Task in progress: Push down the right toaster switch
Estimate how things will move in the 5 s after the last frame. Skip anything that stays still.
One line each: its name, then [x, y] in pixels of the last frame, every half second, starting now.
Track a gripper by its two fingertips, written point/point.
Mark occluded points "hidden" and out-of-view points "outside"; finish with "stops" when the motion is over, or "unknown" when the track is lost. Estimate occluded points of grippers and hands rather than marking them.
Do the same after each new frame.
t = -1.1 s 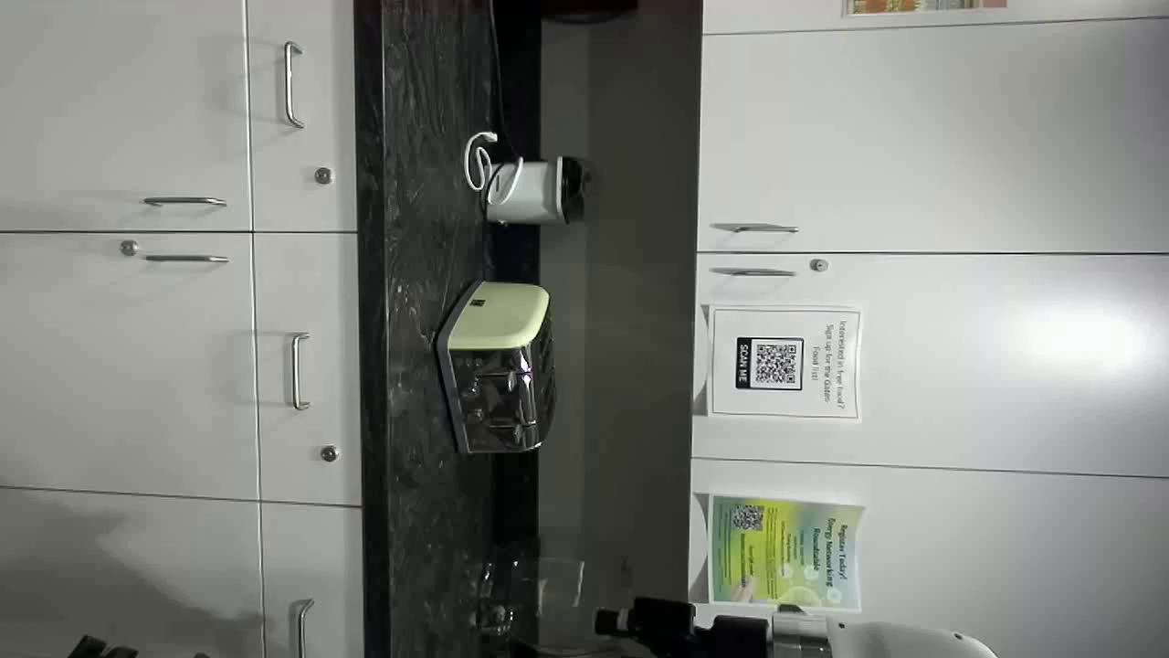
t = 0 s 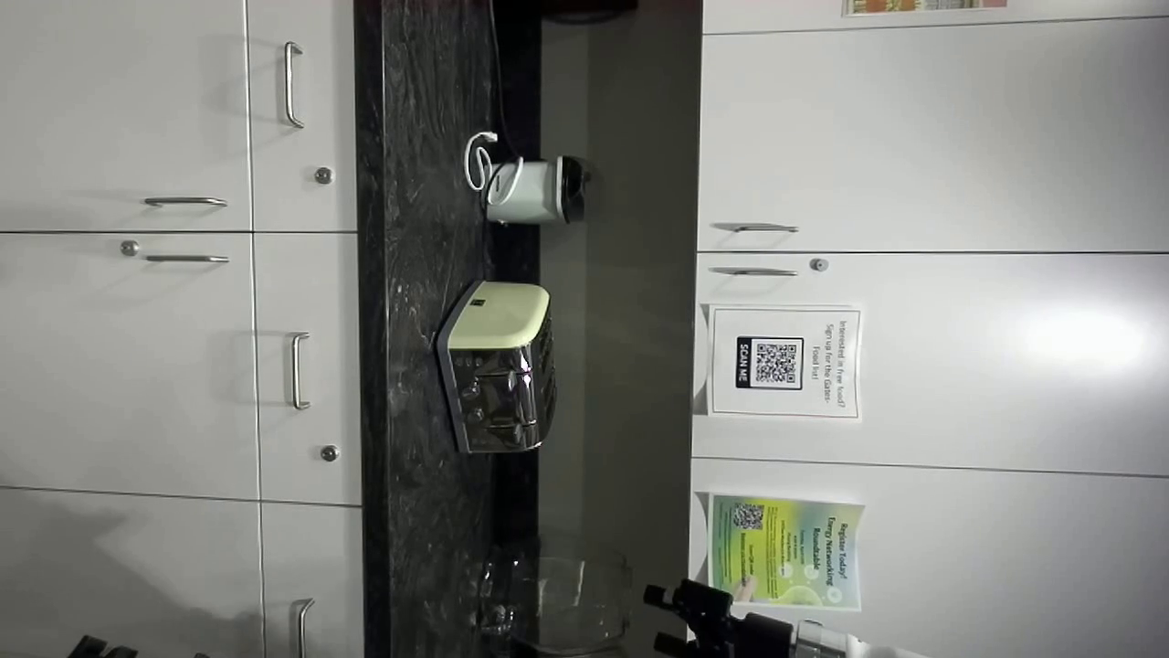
gripper: [657, 633]/[649, 590] [645, 588]/[640, 564] [632, 569]/[626, 549] [632, 551]/[625, 530] [596, 513]/[585, 488] [566, 497]/[555, 471] [565, 490]/[558, 468] [564, 468]/[563, 462] [548, 453]/[548, 452] [531, 442]/[531, 441] [517, 443]/[517, 442]

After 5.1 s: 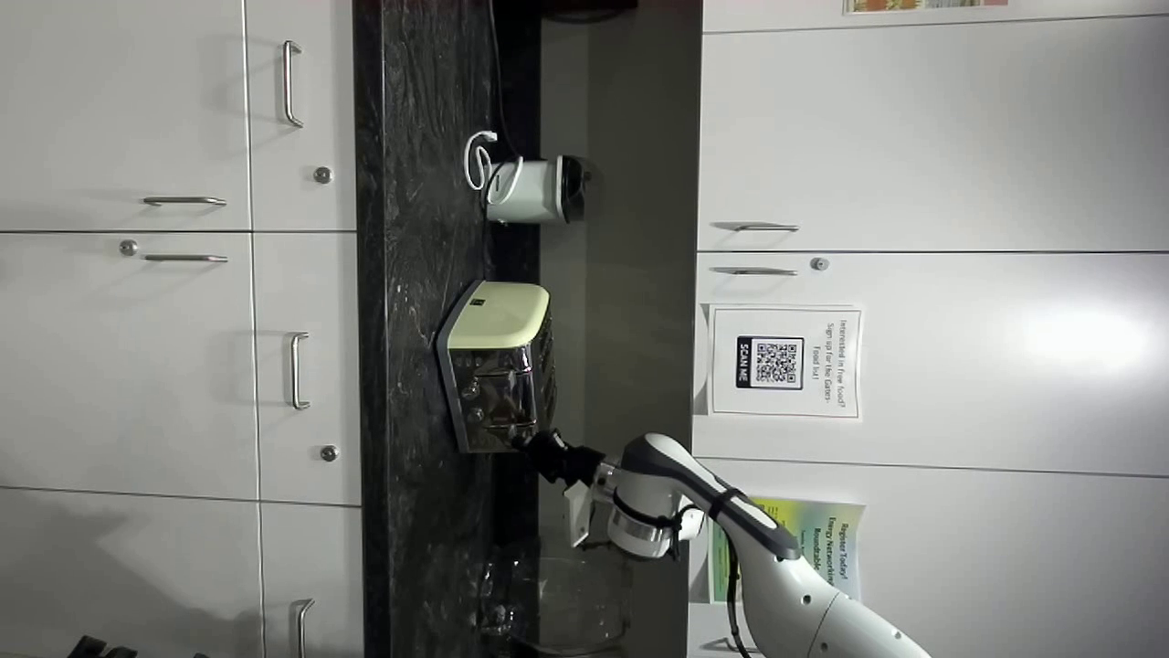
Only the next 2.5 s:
gripper: [517, 443]/[517, 442] [511, 442]/[511, 441] [496, 441]/[496, 440] [493, 441]/[493, 440] [498, 438]/[498, 437] [524, 430]/[524, 430]

